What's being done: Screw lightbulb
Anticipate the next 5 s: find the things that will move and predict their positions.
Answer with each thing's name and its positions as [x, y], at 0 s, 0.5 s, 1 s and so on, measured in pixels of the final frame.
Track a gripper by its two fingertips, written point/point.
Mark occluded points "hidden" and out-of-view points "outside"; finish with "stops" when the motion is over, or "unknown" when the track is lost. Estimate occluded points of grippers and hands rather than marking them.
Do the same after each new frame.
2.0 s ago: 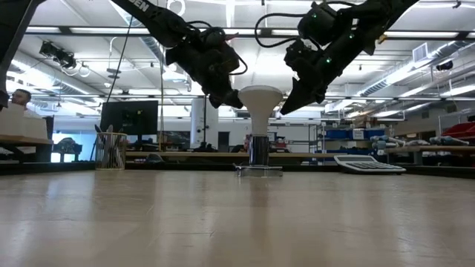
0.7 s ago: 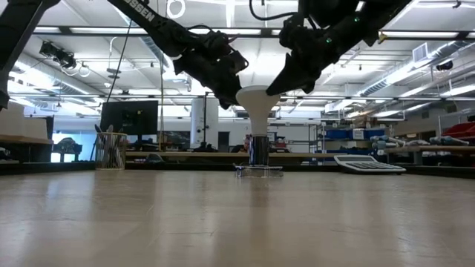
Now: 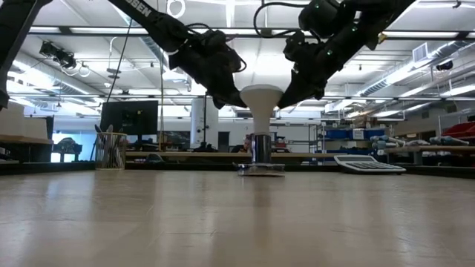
robot's left gripper: [247, 105]/[247, 105] [242, 99]/[242, 99] [240, 106]/[240, 106] [257, 98]/[257, 98] [256, 102]/[256, 102] [251, 104]/[251, 104] [244, 101]/[244, 101] [245, 100]/[245, 100] [256, 103]/[256, 103] [250, 116]/[250, 116] [255, 109]/[255, 109]
robot's right gripper: [279, 106]/[279, 106] [281, 109]/[282, 109] [282, 104]/[283, 104] [271, 83]/[271, 83] [272, 96]/[273, 96] [279, 104]/[279, 104] [283, 108]/[284, 108] [289, 92]/[289, 93] [285, 76]/[285, 76] [298, 104]/[298, 104] [287, 94]/[287, 94]

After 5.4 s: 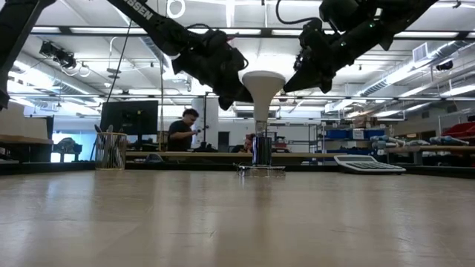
white lightbulb: [263, 97] [273, 123] [373, 147] hidden hidden hidden hidden hidden hidden hidden hidden
robot's left gripper: [255, 100]/[255, 100] [253, 99]/[253, 99] [249, 109]/[249, 109] [249, 116]/[249, 116] [261, 109]/[261, 109] [270, 104]/[270, 104] [273, 102]/[273, 102] [275, 99]/[275, 99] [277, 97]/[277, 97] [283, 74]/[283, 74] [246, 39]/[246, 39]
robot's right gripper: [284, 90]/[284, 90] [281, 84]/[282, 85] [292, 90]/[292, 90] [335, 97]/[332, 101] [359, 93]/[358, 94] [359, 95]/[358, 95] [365, 68]/[365, 68] [386, 58]/[386, 58] [383, 55]/[383, 55] [381, 65]/[379, 66] [381, 66]/[380, 67]

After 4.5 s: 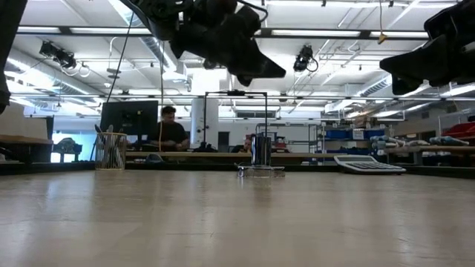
robot's left gripper: [283, 74]/[283, 74] [246, 39]/[246, 39] [194, 31]/[194, 31] [163, 47]/[163, 47] [133, 56]/[133, 56] [111, 61]/[111, 61] [115, 63]/[115, 63] [119, 67]/[119, 67] [130, 83]/[130, 83] stops
robot's right gripper: [381, 65]/[379, 66] [381, 66]/[380, 67] [380, 68]/[379, 69] [380, 68]/[379, 69] [380, 68]/[379, 69] [380, 67]/[379, 68] [380, 63]/[378, 64] [366, 72]/[365, 73] [363, 88]/[363, 89] stops

